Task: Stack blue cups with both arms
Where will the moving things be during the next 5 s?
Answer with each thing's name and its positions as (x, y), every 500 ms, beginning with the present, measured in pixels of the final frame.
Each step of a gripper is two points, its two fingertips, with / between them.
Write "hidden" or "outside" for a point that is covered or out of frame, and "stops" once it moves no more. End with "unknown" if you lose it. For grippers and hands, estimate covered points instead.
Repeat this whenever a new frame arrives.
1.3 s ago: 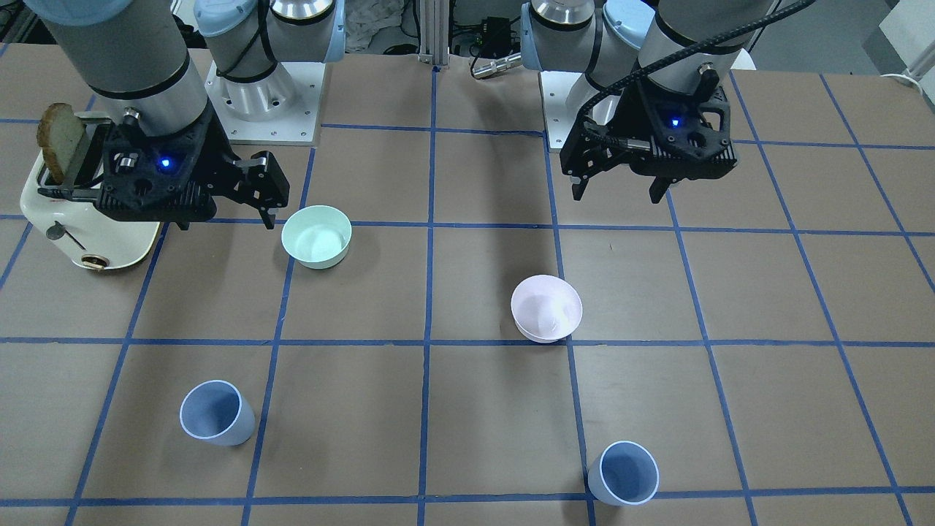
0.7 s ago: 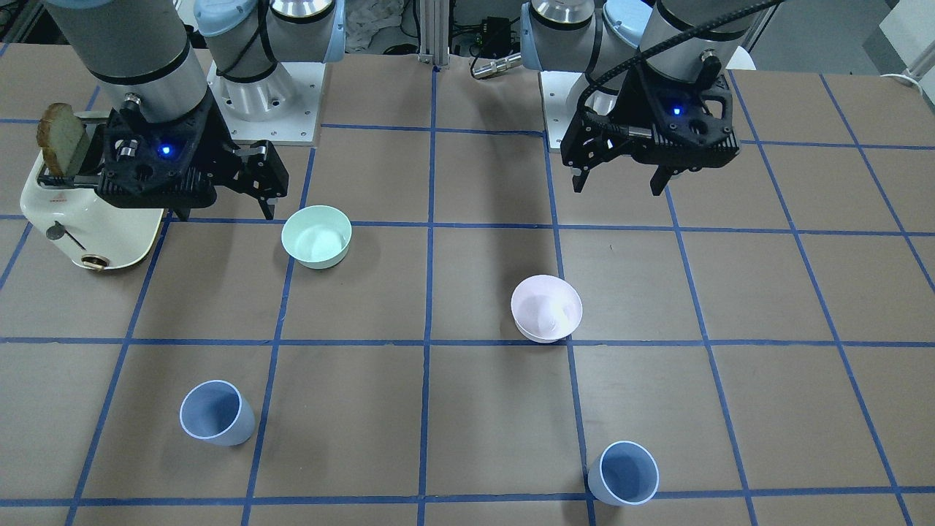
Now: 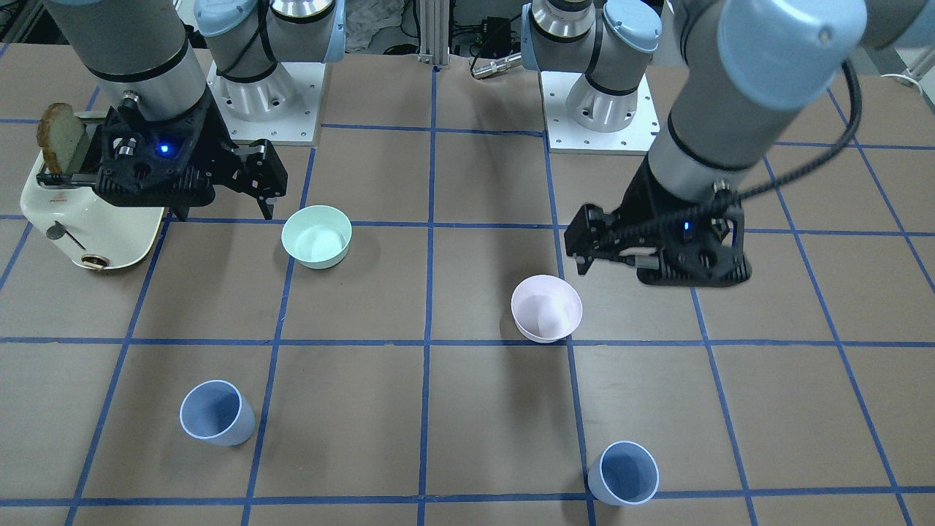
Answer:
blue cup: (624, 473) (624, 473) (624, 473) (610, 468) (510, 427) (425, 390) (420, 381) (416, 377) stops
robot's left gripper: (654, 270)/(582, 269) (639, 421)/(572, 421) (620, 469)/(581, 470) (598, 473)/(595, 473) (479, 428)/(476, 428) (397, 389)/(394, 389) (413, 372)/(397, 373) (453, 320)/(390, 320) (535, 249)/(464, 242) (606, 212)/(537, 211) (626, 204)/(556, 205)
robot's right gripper: (267, 214)/(190, 215) (260, 218)/(183, 218) (256, 219)/(178, 218) (255, 217)/(177, 215) (255, 215)/(176, 214) (255, 215)/(176, 214) (254, 216)/(175, 215) (252, 219)/(173, 218) (215, 283)/(137, 281) (191, 401)/(120, 400) (197, 423)/(136, 422)

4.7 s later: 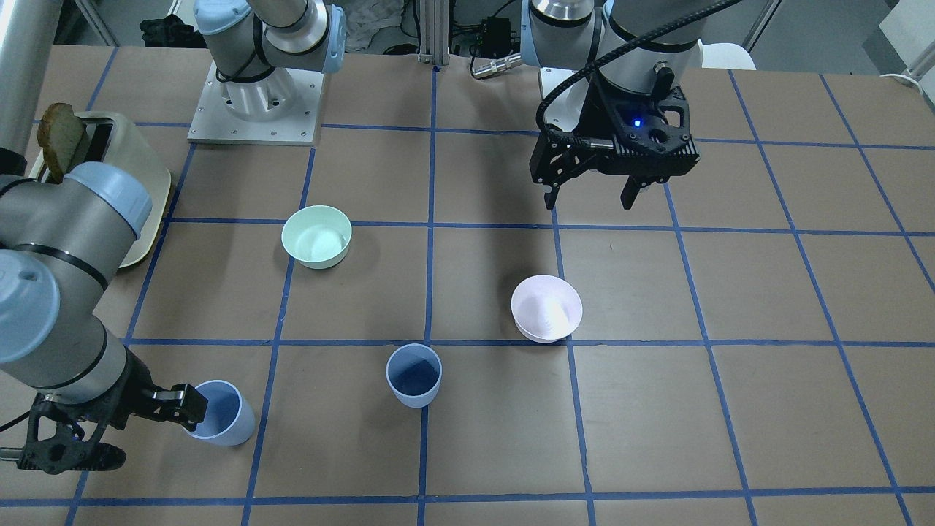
blue cup: (218, 413) (216, 415) (215, 416) (256, 398) (313, 371) (364, 362) (415, 352) (415, 356) (415, 361) stops
robot's right gripper: (191, 422)/(125, 421) (205, 422)/(149, 422) (194, 422)/(186, 422) (232, 389)/(228, 389) (305, 368)/(301, 368) (372, 346)/(369, 345) (387, 347)/(384, 347) (386, 355)/(383, 355) (387, 358)/(383, 357) (397, 365)/(349, 361) (304, 334)/(228, 333)

